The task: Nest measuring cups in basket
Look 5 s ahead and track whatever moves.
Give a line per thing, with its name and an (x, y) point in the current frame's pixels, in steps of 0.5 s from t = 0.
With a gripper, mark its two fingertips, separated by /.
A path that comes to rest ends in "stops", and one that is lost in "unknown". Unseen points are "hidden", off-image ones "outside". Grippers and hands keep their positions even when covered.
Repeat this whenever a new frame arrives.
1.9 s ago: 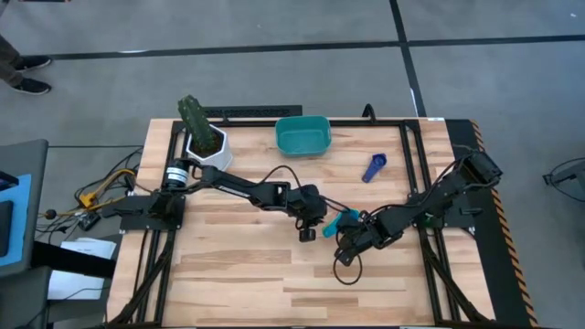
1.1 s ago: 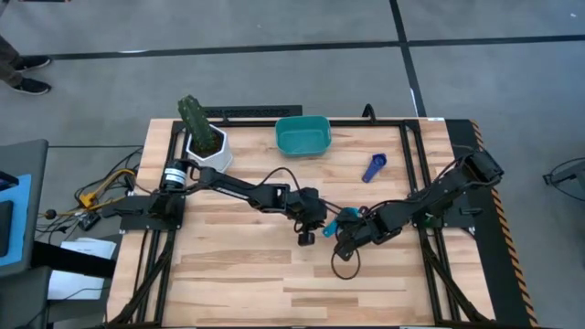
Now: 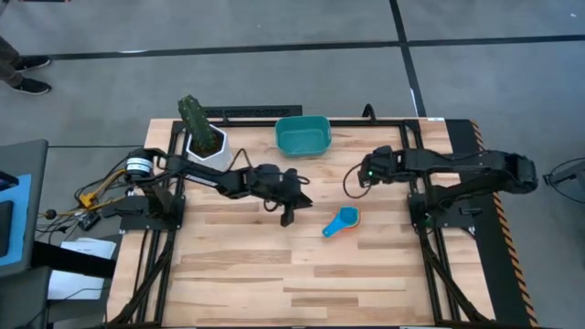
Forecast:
dark blue measuring cup: hidden hidden (375, 167) (374, 167) (372, 165) (366, 164) (361, 165) (354, 168) (344, 172) (338, 170) (335, 170)
robot's left gripper: (313, 202)/(313, 205) (307, 202)/(307, 204) (307, 200)/(307, 202) (306, 200)/(306, 202) (305, 197)/(305, 199) (305, 192)/(305, 194) (309, 185)/(309, 187) (313, 175)/(314, 181) (315, 174)/(317, 180) (318, 178)/(319, 185) (323, 178)/(325, 186)
robot's right gripper: (371, 175)/(383, 172) (379, 165)/(387, 167) (383, 157)/(390, 159) (380, 161)/(386, 163) (383, 157)/(384, 157) (379, 152)/(379, 152) (371, 153)/(371, 153) (363, 160)/(363, 160) (354, 163)/(354, 163) (349, 159)/(349, 159) (344, 160)/(344, 160)

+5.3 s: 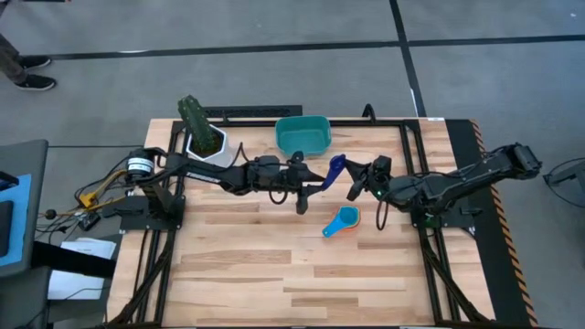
dark blue measuring cup: (335, 170) (334, 170) (332, 190) (332, 205) (333, 214) (333, 222) (335, 224) (340, 216) (343, 218) stops
robot's left gripper: (327, 179)/(328, 185) (327, 182)/(327, 182) (328, 193)/(328, 193) (322, 221)/(322, 221) (320, 236)/(320, 236) (324, 251)/(324, 251) (327, 238)/(327, 238) (327, 224)/(327, 224) (329, 226)/(329, 226) stops
robot's right gripper: (344, 162)/(344, 162) (344, 162)/(344, 161) (343, 168)/(347, 164) (351, 172)/(356, 166) (352, 179)/(356, 174) (354, 196)/(357, 189) (356, 201)/(358, 195) (356, 200)/(358, 193) (356, 200)/(358, 193) (359, 205)/(361, 199) (359, 205)/(361, 198)

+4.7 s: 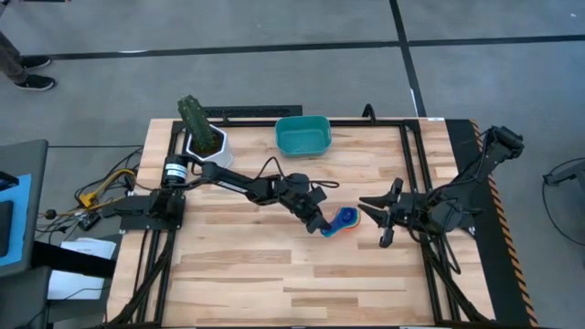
robot's left gripper: (332, 228)/(332, 228) (330, 228)/(331, 229) (330, 224)/(330, 227) (323, 218)/(323, 223) (318, 210)/(319, 215) (320, 219)/(321, 224) (321, 222)/(322, 227) (314, 215)/(316, 220) (309, 196)/(313, 206) (320, 201)/(329, 220) (324, 207)/(336, 225)
robot's right gripper: (359, 205)/(361, 198) (359, 205)/(361, 198) (358, 206)/(360, 199) (356, 233)/(357, 228) (352, 247)/(354, 245) (336, 236)/(338, 233) (334, 237)/(336, 235) (348, 240)/(350, 238) (366, 217)/(373, 212) (382, 182)/(390, 178) (383, 182)/(392, 176)

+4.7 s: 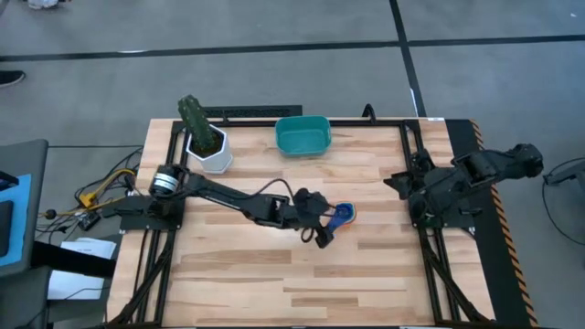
dark blue measuring cup: (338, 220) (338, 220) (338, 220) (338, 219) (338, 217) (338, 212) (340, 203) (341, 197) (337, 195) stops
stack of colorful measuring cups: (341, 217) (341, 217) (341, 217) (341, 216) (341, 215) (341, 211) (340, 203) (339, 196) (335, 192) stops
robot's left gripper: (326, 206)/(337, 225) (325, 209)/(337, 227) (325, 213)/(336, 231) (325, 213)/(336, 231) (327, 214)/(335, 228) (329, 214)/(333, 221) (330, 209)/(333, 215) (331, 201)/(334, 206) (327, 203)/(330, 207) stops
robot's right gripper: (383, 181)/(391, 176) (383, 183)/(391, 177) (383, 187)/(391, 181) (383, 188)/(391, 182) (383, 188)/(391, 182) (383, 188)/(391, 182) (383, 188)/(391, 182) (383, 188)/(391, 182) (382, 194)/(390, 188) (362, 204)/(369, 199) (350, 204)/(358, 199)

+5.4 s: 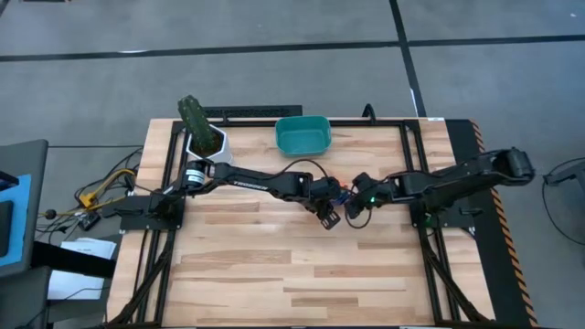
dark blue measuring cup: (335, 200) (335, 205) (337, 213) (341, 224) (343, 225) stops
stack of colorful measuring cups: (334, 196) (334, 201) (337, 211) (342, 223) (343, 225) stops
robot's left gripper: (328, 208)/(330, 212) (333, 215)/(336, 219) (339, 226)/(341, 229) (341, 241)/(342, 243) (339, 236)/(342, 241) (334, 235)/(340, 245) (324, 222)/(330, 232) (322, 215)/(323, 219) (331, 225)/(331, 226) (335, 230)/(335, 230) (335, 234)/(335, 234)
robot's right gripper: (343, 205)/(349, 201) (341, 202)/(344, 200) (346, 209)/(348, 206) (351, 222)/(354, 219) (351, 222)/(353, 218) (351, 219)/(353, 215) (369, 222)/(372, 220) (361, 241)/(365, 239) (352, 244)/(357, 243) (349, 243)/(353, 241) (346, 241)/(350, 238)

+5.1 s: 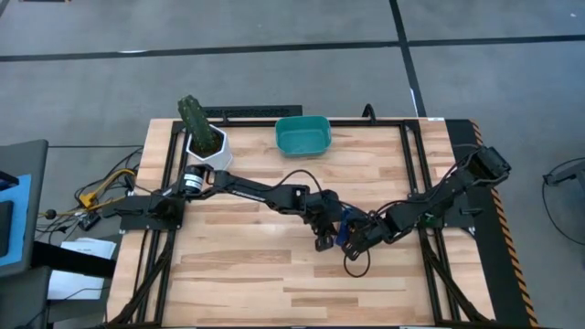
robot's left gripper: (337, 235)/(337, 235) (335, 231)/(335, 231) (332, 230)/(332, 230) (332, 231)/(332, 231) (332, 229)/(332, 229) (325, 214)/(325, 214) (311, 195)/(311, 195) (278, 185)/(278, 185) (250, 187)/(250, 188) (247, 182)/(248, 190) (249, 180)/(249, 192)
robot's right gripper: (346, 241)/(350, 238) (348, 241)/(351, 238) (347, 237)/(350, 234) (345, 236)/(348, 232) (346, 237)/(349, 234) (353, 232)/(358, 227) (352, 231)/(363, 226) (348, 235)/(361, 236) (329, 235)/(344, 238) (330, 228)/(345, 234) (331, 231)/(349, 237)

